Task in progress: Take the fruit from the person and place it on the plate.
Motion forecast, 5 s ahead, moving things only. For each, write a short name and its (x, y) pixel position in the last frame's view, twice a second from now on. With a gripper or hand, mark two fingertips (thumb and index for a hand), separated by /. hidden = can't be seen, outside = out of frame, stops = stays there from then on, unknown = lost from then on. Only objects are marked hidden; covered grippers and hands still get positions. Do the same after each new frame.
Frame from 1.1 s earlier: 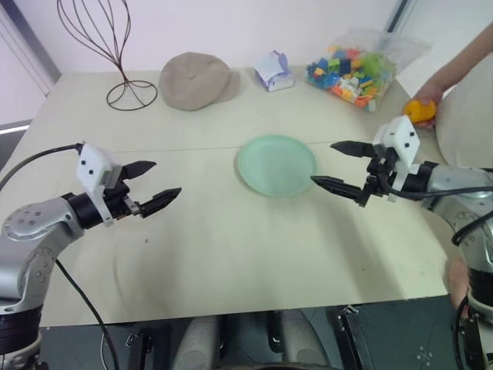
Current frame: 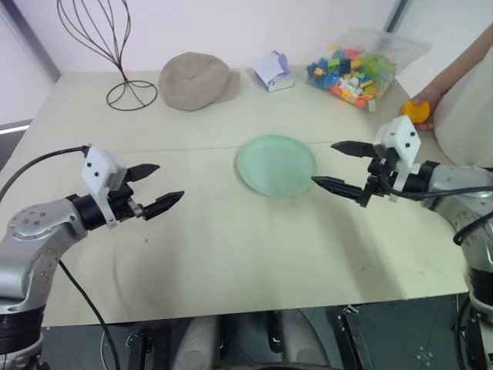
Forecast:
yellow-orange toy fruit: (416, 112) (348, 88) (156, 75) (158, 79) (157, 82) (156, 86) (157, 86) (168, 93) (200, 117) (236, 145) (255, 166)
left gripper: (160, 166)/(185, 191) (157, 160)/(183, 185) (143, 135)/(176, 158) (130, 106)/(172, 135) (129, 84)/(173, 118) (125, 72)/(171, 106) (135, 76)/(175, 105) (152, 90)/(182, 110) (188, 115)/(212, 131) (227, 145)/(245, 159) (246, 165)/(263, 178)
person's hand: (414, 103)/(407, 109) (348, 76)/(339, 84) (149, 62)/(156, 71) (150, 67)/(159, 76) (149, 70)/(158, 78) (149, 74)/(158, 81) (150, 74)/(159, 81) (188, 56)/(187, 73) (307, 65)/(293, 81) (413, 121)/(395, 112) (417, 124)/(399, 117)

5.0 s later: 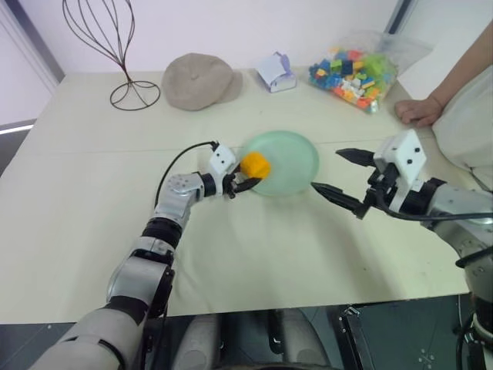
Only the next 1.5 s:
left gripper: (246, 165)/(263, 178) (252, 157)/(269, 180) (236, 159)/(250, 186) (208, 160)/(222, 190)

